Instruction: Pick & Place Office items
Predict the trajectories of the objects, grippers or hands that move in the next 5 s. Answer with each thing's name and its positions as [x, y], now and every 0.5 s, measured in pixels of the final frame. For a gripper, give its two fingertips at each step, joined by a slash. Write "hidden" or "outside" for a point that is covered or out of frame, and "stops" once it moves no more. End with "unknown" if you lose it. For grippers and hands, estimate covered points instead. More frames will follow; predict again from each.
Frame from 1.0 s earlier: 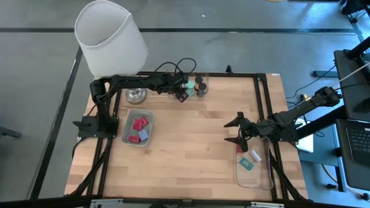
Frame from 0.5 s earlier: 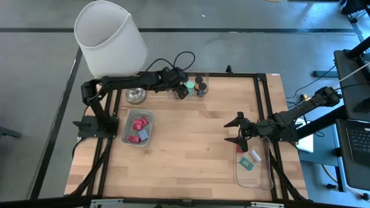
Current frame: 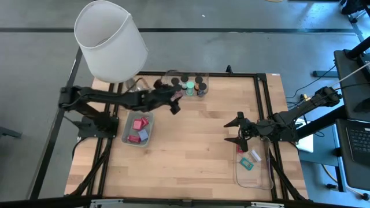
robot's left gripper: [176, 87]/[182, 96] [159, 91]/[164, 100] [147, 95]/[152, 103] [145, 97]/[150, 105] stops
robot's right gripper: [224, 139]/[224, 127] [224, 139]/[224, 127] [224, 139]/[224, 127] [224, 139]/[224, 127] [224, 139]/[224, 127] [225, 141]/[224, 129] [231, 136]/[228, 123] [238, 126]/[236, 112] [236, 118]/[237, 105] [235, 102]/[240, 91] [234, 101]/[239, 91]

